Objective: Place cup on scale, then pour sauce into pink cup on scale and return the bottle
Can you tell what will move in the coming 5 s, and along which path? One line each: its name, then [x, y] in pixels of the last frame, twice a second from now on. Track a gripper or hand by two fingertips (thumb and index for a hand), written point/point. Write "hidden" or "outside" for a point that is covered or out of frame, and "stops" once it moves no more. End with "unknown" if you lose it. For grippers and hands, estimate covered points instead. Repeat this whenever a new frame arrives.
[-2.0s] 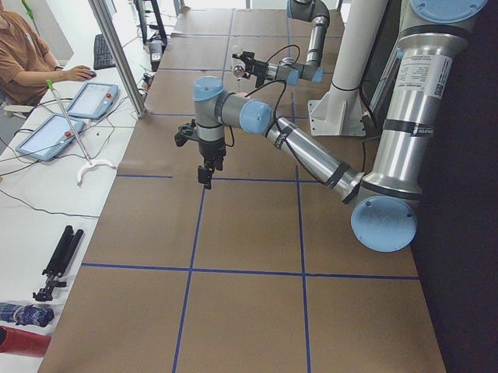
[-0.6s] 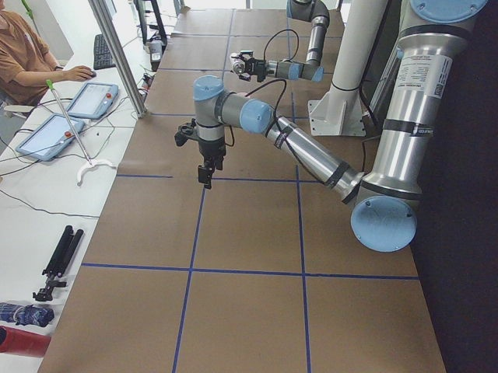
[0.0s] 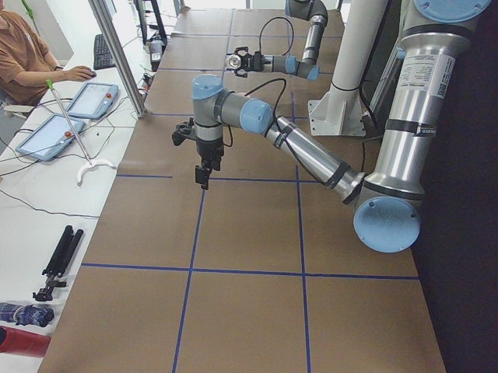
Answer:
clear glass sauce bottle: [233, 61] [226, 55] [219, 50] [223, 48] [226, 47] [229, 48] [232, 52] stops
hand in image (bare wrist) on the right: [87, 71]/[96, 73] [87, 71]/[96, 73] [87, 71]/[96, 73] [86, 70]/[94, 72] [85, 69]/[93, 71] [82, 68]/[89, 69] [77, 66]/[83, 64] [60, 58]/[66, 56] [41, 49]/[46, 46] [27, 47]/[32, 45] [20, 58]/[25, 62]
robot's left gripper: [205, 189]/[217, 172] [199, 209]/[213, 191] [196, 214]/[210, 195] [194, 214]/[208, 195] [194, 214]/[208, 195] [194, 214]/[208, 194] stops
robot's right gripper: [226, 68]/[227, 55] [217, 63]/[217, 52] [214, 53]/[213, 45] [220, 50]/[221, 44] [221, 49]/[223, 44] [224, 50]/[226, 45] [226, 55]/[228, 49] stops

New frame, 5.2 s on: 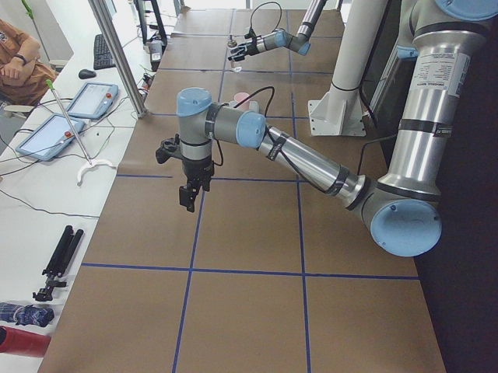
hand in image (black wristband) on the left: [5, 67]/[2, 75] [6, 68]/[3, 77] [7, 69]/[3, 79] [8, 70]/[4, 81] [8, 69]/[5, 80] [9, 70]/[7, 82] [10, 71]/[10, 84] stops
robot's right gripper: [229, 58]/[230, 52] [229, 59]/[231, 53] [229, 59]/[231, 53] [229, 59]/[231, 52] [230, 59]/[232, 51] [230, 59]/[233, 50] [231, 59]/[234, 51] [234, 59]/[236, 51] [239, 56]/[240, 47] [247, 52]/[247, 43] [252, 36]/[251, 28]

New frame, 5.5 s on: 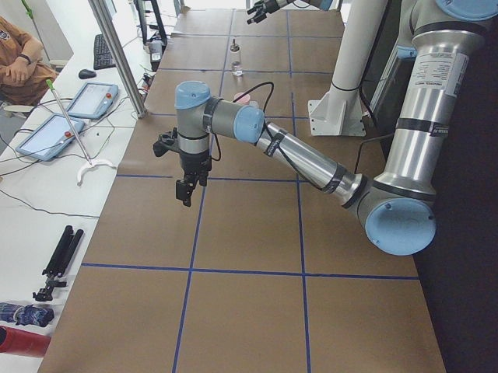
robot's left gripper: [188, 205]/[203, 187] [190, 202]/[205, 184] [190, 201]/[205, 183] [194, 214]/[209, 194] [200, 261]/[216, 236] [209, 304]/[223, 276] [206, 293]/[218, 265] [205, 286]/[216, 258] [205, 280]/[216, 253] [206, 281]/[215, 253] [205, 278]/[212, 250]
robot's right gripper: [247, 22]/[247, 13] [236, 9]/outside [239, 1]/outside outside [255, 2]/outside [257, 6]/outside [257, 9]/[256, 3] [256, 9]/[255, 3] [256, 9]/[255, 4] [255, 9]/[254, 4] [249, 9]/[249, 4]

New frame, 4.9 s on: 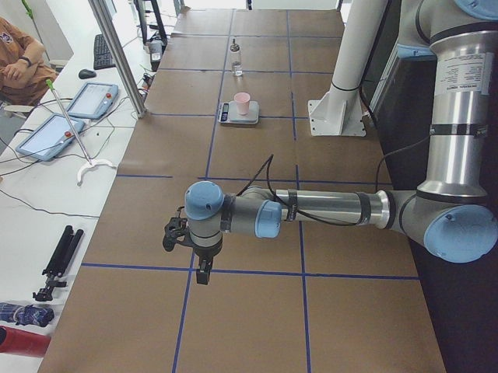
robot's right gripper: [251, 9]/[250, 4] [241, 10]/[240, 5] [234, 10]/[234, 5] [239, 4]/outside [244, 3]/outside stops

